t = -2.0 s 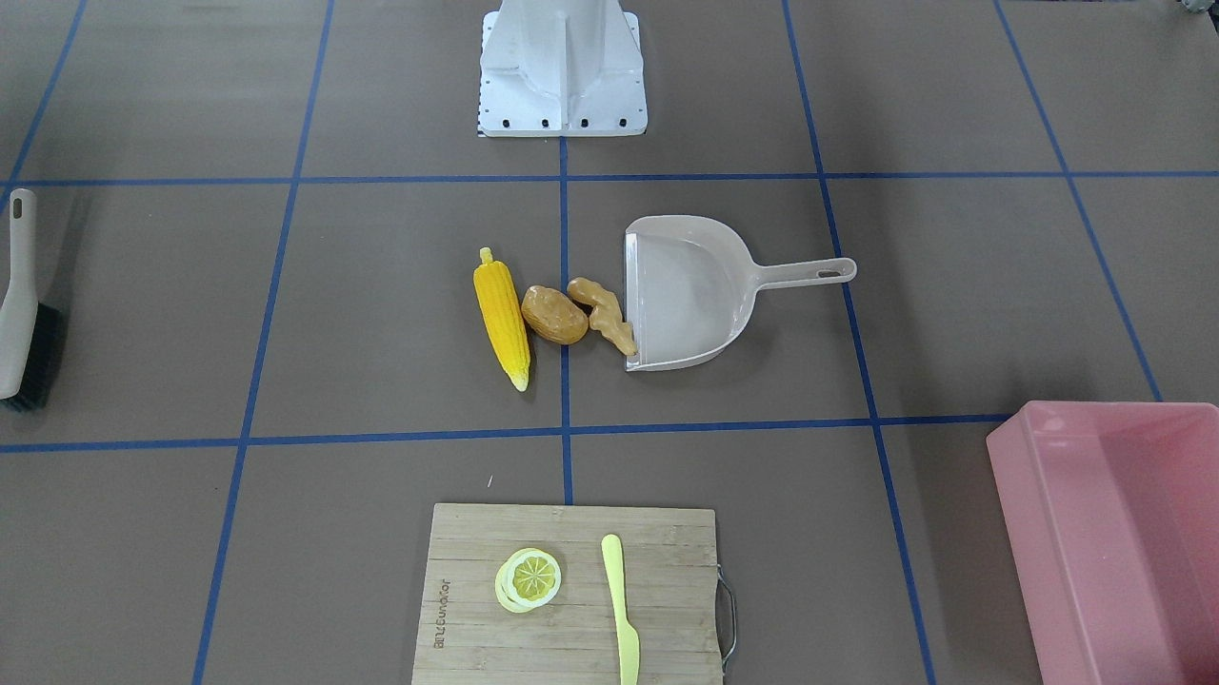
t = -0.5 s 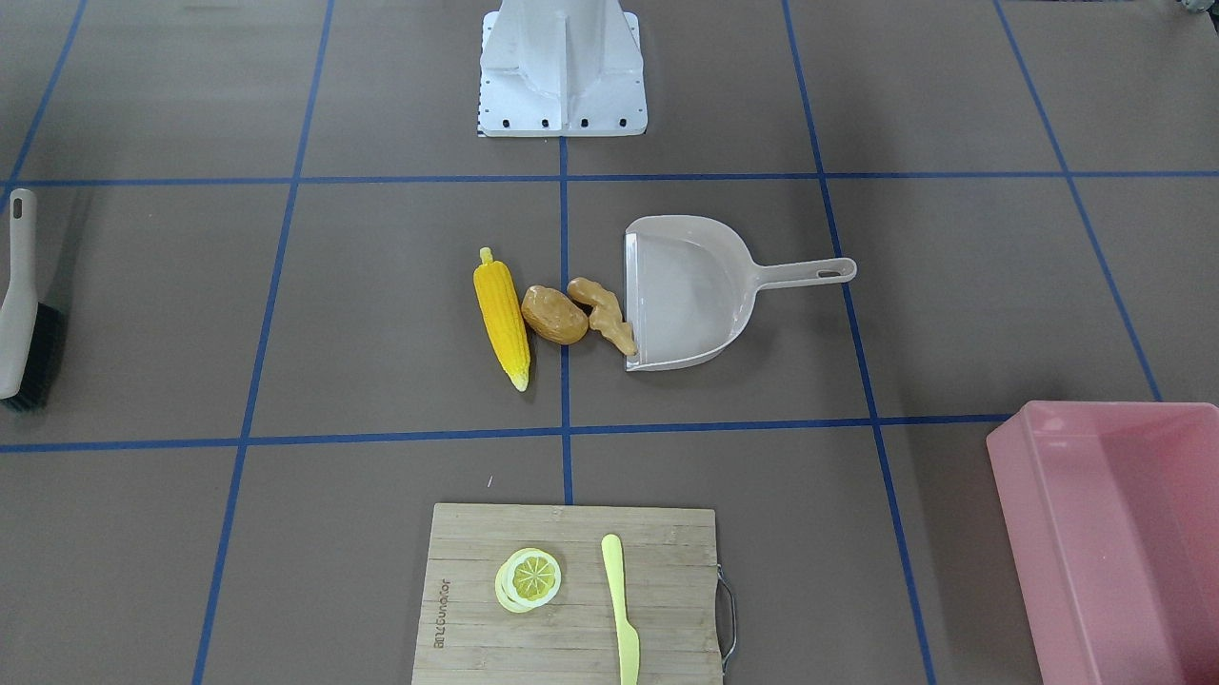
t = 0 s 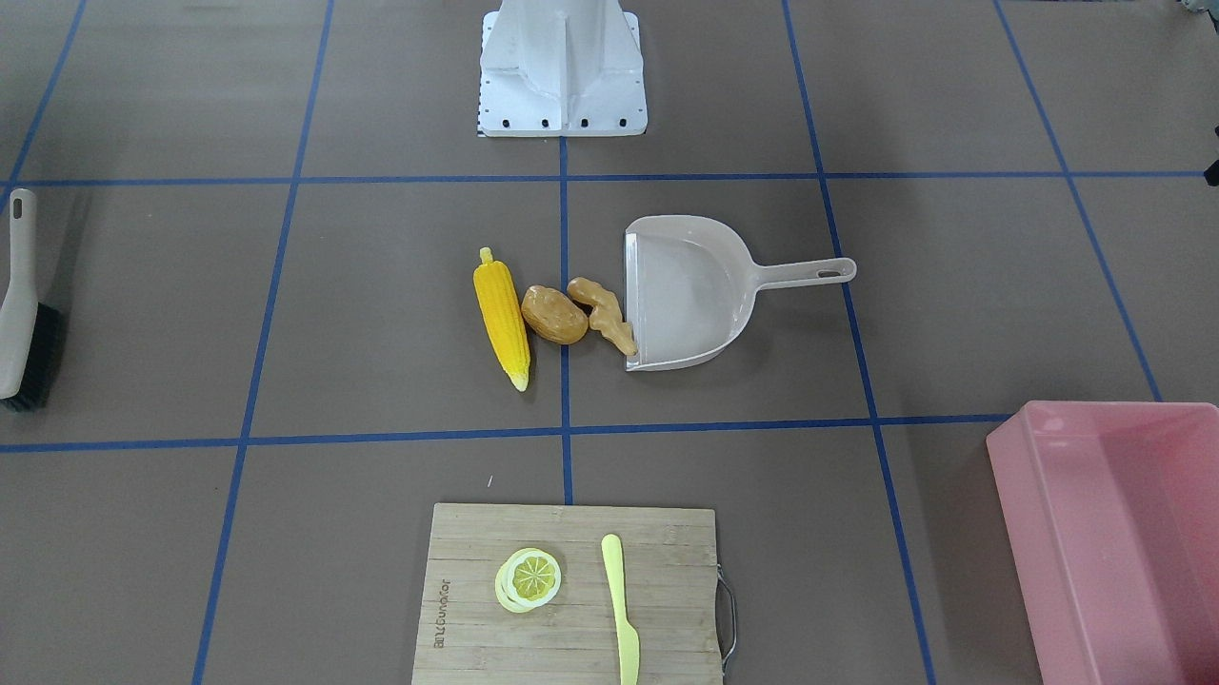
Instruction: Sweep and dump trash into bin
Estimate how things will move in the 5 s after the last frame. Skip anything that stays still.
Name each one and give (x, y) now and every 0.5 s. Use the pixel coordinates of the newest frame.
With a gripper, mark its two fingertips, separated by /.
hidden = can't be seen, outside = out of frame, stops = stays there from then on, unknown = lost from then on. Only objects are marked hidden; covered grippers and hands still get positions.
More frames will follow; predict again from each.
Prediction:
robot's left gripper: outside/(1212, 182) (1146, 206)/(1071, 167) (1027, 223)/(966, 176) (1011, 233)/(948, 189) (929, 222)/(885, 173) (885, 234)/(856, 184) (852, 248)/(827, 197) (831, 269)/(807, 217) (822, 284)/(800, 235) (816, 288)/(796, 240) (803, 299)/(784, 252)
robot's right gripper: outside outside outside outside outside outside (42, 237)/outside (68, 234)/outside (77, 233)/(12, 240) (65, 236)/(27, 240) (59, 238)/(24, 242)

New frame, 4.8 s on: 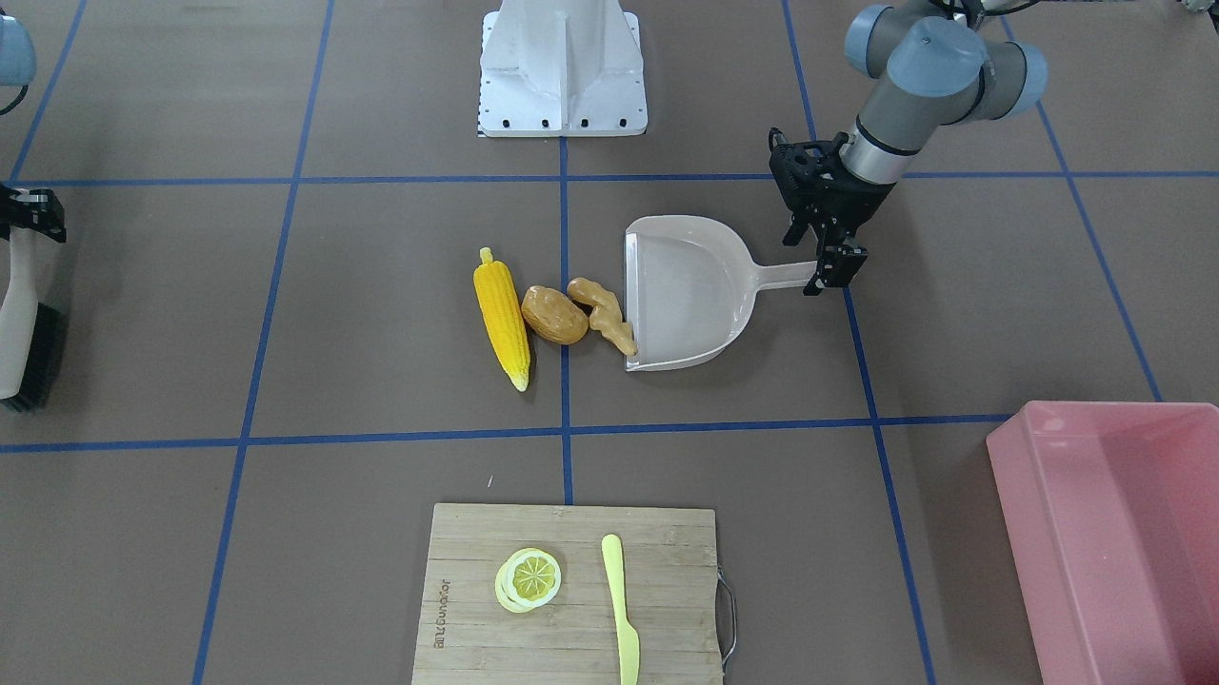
white brush with black bristles: (23, 320) (19, 320) (18, 322) (49, 343) (80, 364) (136, 371) (235, 356) (334, 340) (405, 327) (431, 315) (458, 303)
robot's right gripper: (64, 236)/(29, 240) (50, 238)/(14, 243) (34, 245)/(11, 248) (31, 251)/(10, 253) (48, 264)/(25, 268) (165, 284)/(142, 291) (287, 275)/(266, 282) (365, 256)/(344, 258) (425, 232)/(405, 234) (443, 218)/(424, 220) (460, 220)/(442, 222)

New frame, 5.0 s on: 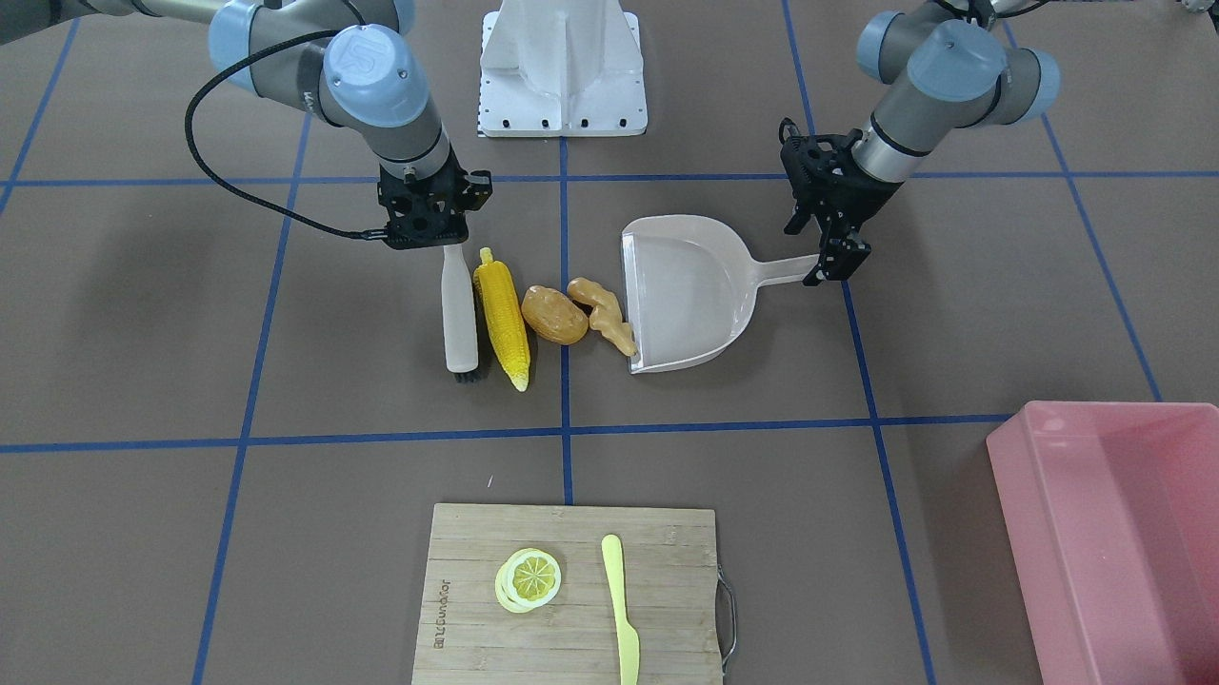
yellow corn cob: (501, 320) (543, 316) (579, 311) (614, 306) (642, 303) (667, 301) (676, 303) (671, 309) (665, 318) (659, 327) (603, 346)
brown potato: (554, 314) (584, 316) (619, 315) (655, 314) (682, 317) (704, 320) (713, 322) (711, 325) (709, 331) (707, 337) (710, 341)
ginger root: (604, 314) (623, 309) (649, 295) (677, 282) (696, 277) (713, 275) (720, 274) (718, 276) (714, 281) stops
white brush with black bristles: (459, 303) (510, 304) (545, 293) (578, 281) (606, 271) (632, 261) (642, 257) (597, 266) (508, 286) (418, 305) (365, 314)
robot's left gripper: (807, 284)/(790, 236) (808, 282)/(791, 234) (811, 281)/(794, 234) (810, 280)/(793, 233) (807, 279)/(790, 232) (806, 279)/(789, 232) (804, 279)/(788, 232) (808, 283)/(790, 236) (814, 282)/(793, 241) (807, 275)/(795, 252) (815, 277)/(804, 258)
robot's right gripper: (462, 221)/(444, 222) (513, 226)/(496, 229) (555, 219)/(538, 223) (588, 211)/(572, 215) (620, 200)/(604, 204) (644, 189)/(628, 194) (656, 181)/(640, 186) (639, 184)/(623, 189) (574, 199)/(556, 202) (448, 212)/(428, 215) (321, 233)/(300, 235)

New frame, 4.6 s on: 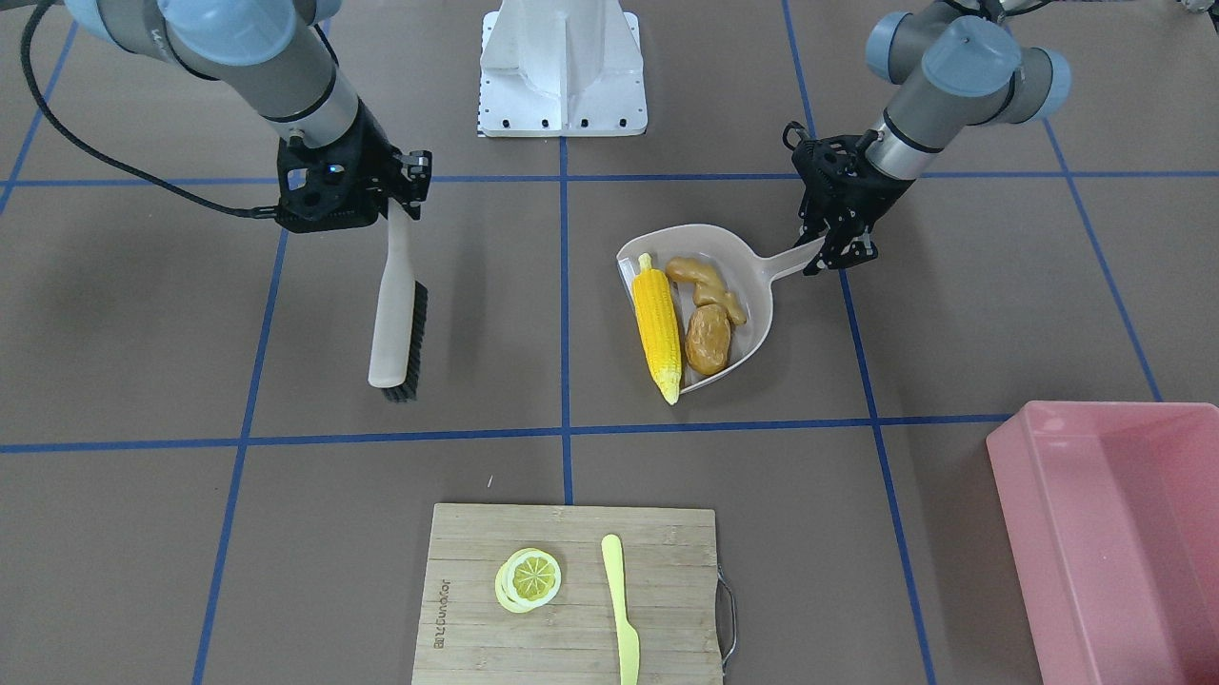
yellow corn cob: (657, 329) (585, 351) (513, 373) (460, 389) (456, 391) (451, 393) (481, 384) (536, 367) (581, 353) (613, 346) (636, 342)
white brush with black bristles: (396, 310) (355, 316) (313, 321) (297, 331) (343, 351) (389, 370) (439, 366) (491, 344) (536, 328) (570, 318) (596, 311)
robot's right gripper: (416, 217)/(395, 219) (289, 235)/(268, 237) (243, 234)/(222, 236) (301, 241)/(281, 244) (336, 280)/(316, 284) (373, 298)/(353, 303) (424, 284)/(406, 290) (474, 265)/(456, 271) (519, 252)/(501, 258) (555, 246)/(538, 252) (577, 241)/(560, 247)

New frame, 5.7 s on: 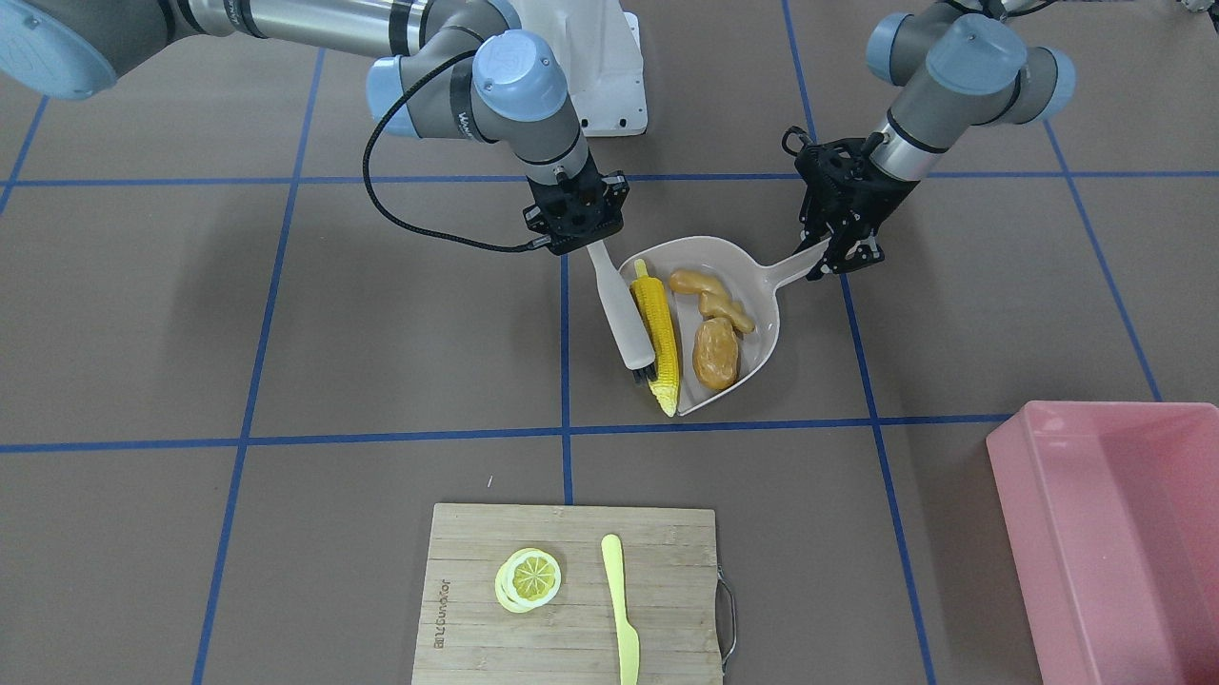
yellow corn cob: (657, 337) (673, 337) (680, 337) (682, 337) (678, 338) (673, 340) (669, 340) (665, 339) (665, 337) (671, 327) (676, 316)
brown potato: (716, 352) (719, 351) (721, 349) (722, 348) (718, 349) (713, 350) (710, 350) (709, 350) (709, 349) (716, 337) (722, 325)
ginger root: (714, 299) (716, 297) (719, 297) (724, 297) (720, 297) (715, 297) (712, 297) (710, 297) (711, 296) (717, 285) (722, 274)
white brush with black bristles: (621, 304) (635, 303) (640, 300) (640, 295) (636, 288) (633, 281) (627, 271) (614, 255) (590, 237) (573, 230) (556, 223)
robot's right gripper: (602, 236)/(585, 243) (619, 238)/(602, 245) (637, 231)/(620, 238) (636, 228)/(620, 235) (627, 213)/(610, 218) (627, 206)/(610, 212) (624, 200)/(606, 206) (614, 183)/(596, 188) (591, 164)/(572, 168) (572, 158)/(552, 162) (551, 152)/(531, 156)

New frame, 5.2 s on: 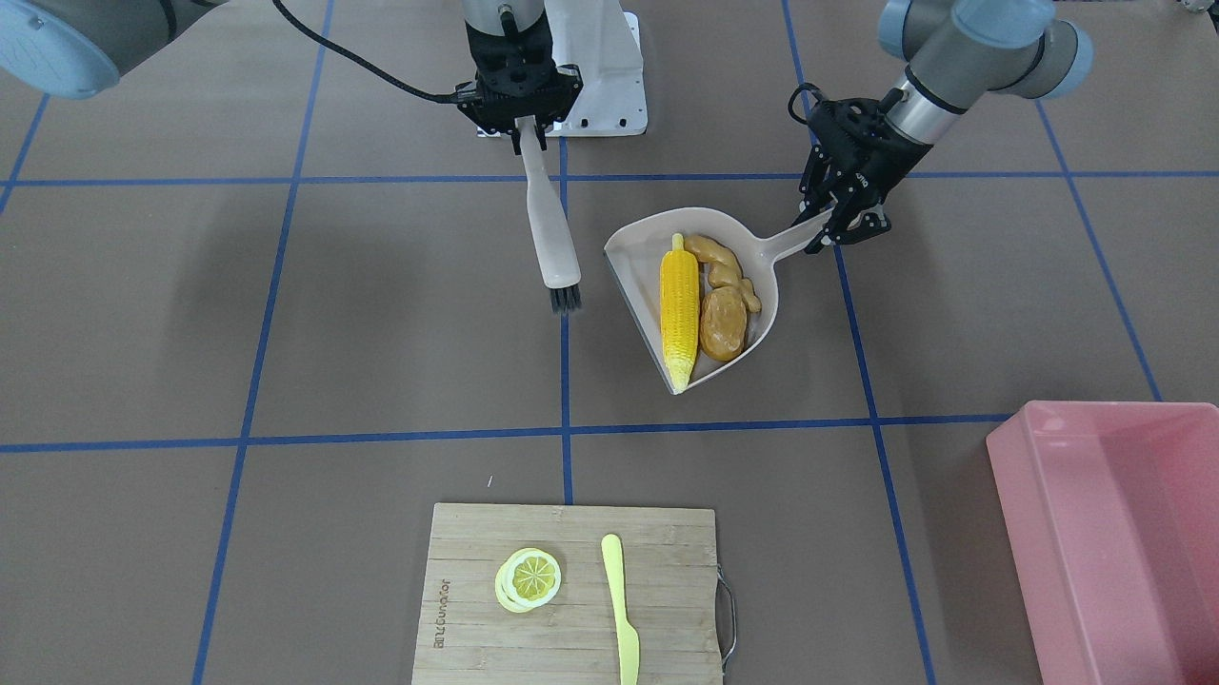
yellow corn cob: (678, 312) (781, 313) (884, 313) (1017, 315) (1189, 326) (1205, 371) (1200, 419) (1147, 473) (1115, 503) (1117, 495) (1119, 488)
brown potato: (724, 322) (828, 318) (933, 315) (1061, 310) (1215, 304) hidden hidden hidden (1134, 540) (1145, 588) (1156, 637)
ginger root: (724, 270) (813, 265) (903, 259) (1020, 257) (1175, 274) (1193, 325) (1193, 366) (1151, 382) (1133, 395) (1152, 403) (1171, 410)
white dustpan: (705, 287) (800, 284) (895, 280) (1017, 281) (1173, 299) (1193, 348) (1201, 382) (1178, 382) (1168, 383) (1178, 384) (1189, 386)
white brush with black bristles: (551, 221) (457, 239) (364, 257) (271, 279) (180, 307) (105, 332) (48, 349) (37, 345) stops
robot's left gripper: (807, 254)/(795, 235) (848, 227)/(834, 208) (932, 224)/(913, 205) (1111, 196)/(1084, 181) outside/(1217, 185) outside outside outside outside outside outside
robot's right gripper: (542, 150)/(522, 154) (490, 158)/(469, 161) (378, 172)/(354, 176) (271, 191)/(247, 195) (201, 215)/(180, 219) (120, 241)/(98, 244) (66, 266)/(45, 269) (53, 262)/(31, 263) (54, 265)/(33, 267) (59, 266)/(37, 267) (70, 263)/(15, 268)

